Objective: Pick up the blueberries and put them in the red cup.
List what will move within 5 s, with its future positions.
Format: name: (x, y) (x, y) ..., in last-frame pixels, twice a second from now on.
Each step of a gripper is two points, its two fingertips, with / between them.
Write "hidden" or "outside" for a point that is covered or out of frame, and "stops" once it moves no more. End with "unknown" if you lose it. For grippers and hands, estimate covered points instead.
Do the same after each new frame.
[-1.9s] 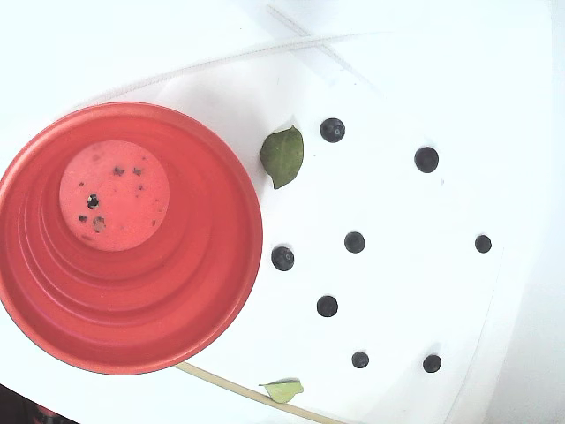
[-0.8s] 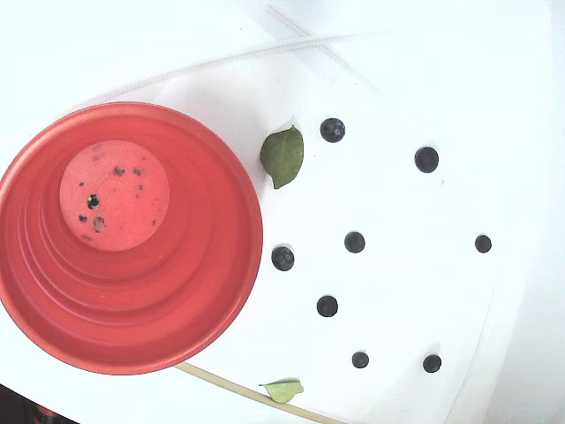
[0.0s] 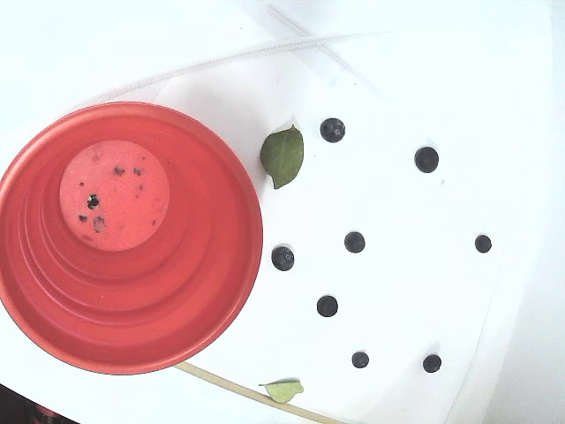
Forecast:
black gripper with pink fingertips: outside outside outside outside outside outside (547, 403)/(563, 419) (530, 371)/(546, 387) (491, 338)/(511, 356) (484, 304)/(505, 320) (469, 275)/(492, 288)

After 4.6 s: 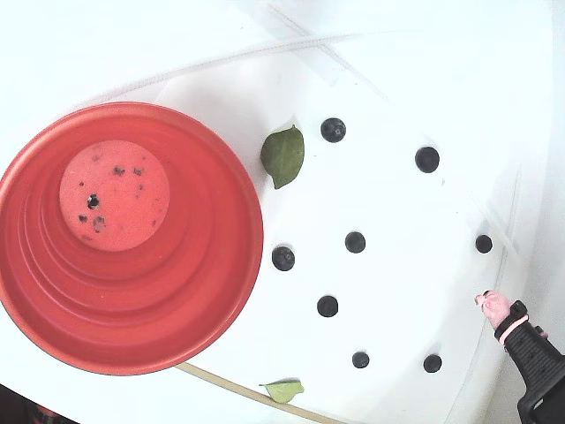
black gripper with pink fingertips: (485, 297)/(506, 312) (465, 269)/(488, 281) (450, 246)/(475, 258) (435, 231)/(466, 244) (420, 216)/(455, 228) (418, 195)/(454, 209) (413, 176)/(451, 192) (407, 163)/(445, 180) (404, 155)/(441, 172) (404, 150)/(439, 167) (405, 152)/(439, 168)

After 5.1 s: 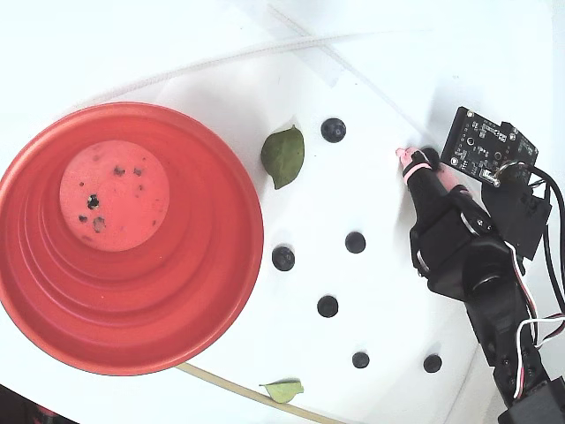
dark blueberry: (428, 160) (445, 173) (451, 181) (458, 189) (462, 197) (449, 217) (399, 273) (349, 329) (269, 390) (204, 404) (121, 271)
black gripper with pink fingertips: (405, 153)/(439, 169) (425, 166)/(456, 181) (430, 175)/(462, 189) (435, 184)/(468, 196) (438, 194)/(473, 205) (422, 217)/(463, 225) (367, 280)/(417, 274) (312, 343)/(370, 324) (231, 406)/(292, 380) (166, 421)/(227, 394) (129, 422)/(197, 391)

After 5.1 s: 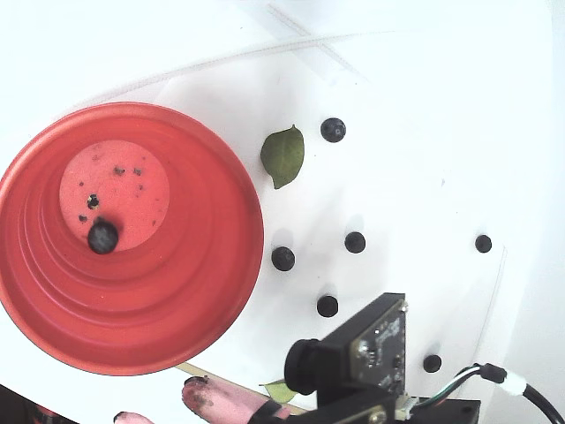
dark blueberry: (103, 238) (94, 216) (86, 195) (77, 174) stops
black gripper with pink fingertips: (122, 422)/(192, 390) (179, 371)/(244, 349) (237, 320)/(297, 307) (294, 269)/(350, 265) (307, 232)/(360, 230) (320, 194)/(371, 195) (322, 171)/(371, 175) (316, 156)/(365, 164) (310, 142)/(359, 154) (309, 132)/(355, 146) (310, 123)/(352, 139)

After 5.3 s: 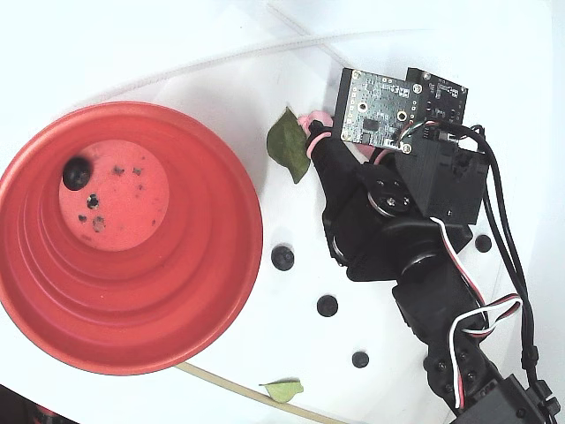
dark blueberry: hidden hidden hidden (342, 153) (354, 163) (363, 177) (368, 190) (353, 204) (332, 236) (281, 284) (215, 312)
dark green leaf: (289, 145) (287, 149) (281, 159) (276, 166) stops
black gripper with pink fingertips: (310, 117)/(350, 135) (314, 120)/(349, 138) (313, 129)/(345, 147) (317, 142)/(352, 155) (328, 151)/(366, 160) (336, 164)/(375, 173) (340, 177)/(381, 185) (324, 190)/(367, 196) (300, 225)/(349, 225) (248, 276)/(301, 270) (185, 320)/(242, 308)

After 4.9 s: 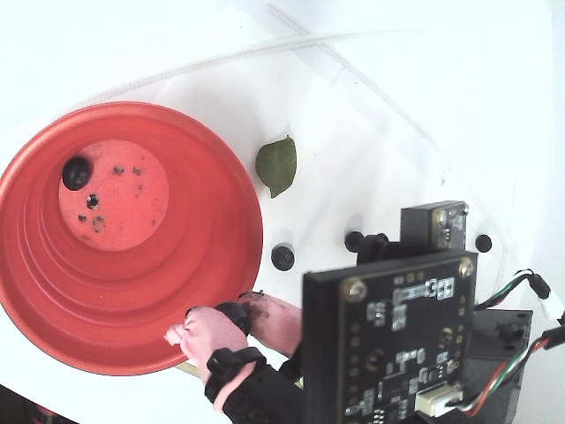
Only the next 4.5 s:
dark blueberry: (228, 324) (165, 261) (102, 198) (123, 198) (144, 199) (157, 199) stops
black gripper with pink fingertips: (192, 319)/(248, 307) (157, 325)/(219, 311) (123, 330)/(191, 314) (185, 304)/(246, 294) (246, 277)/(301, 274) (300, 261)/(347, 261) (334, 264)/(377, 264) (346, 269)/(387, 270) (340, 274)/(379, 275) (336, 276)/(375, 278)

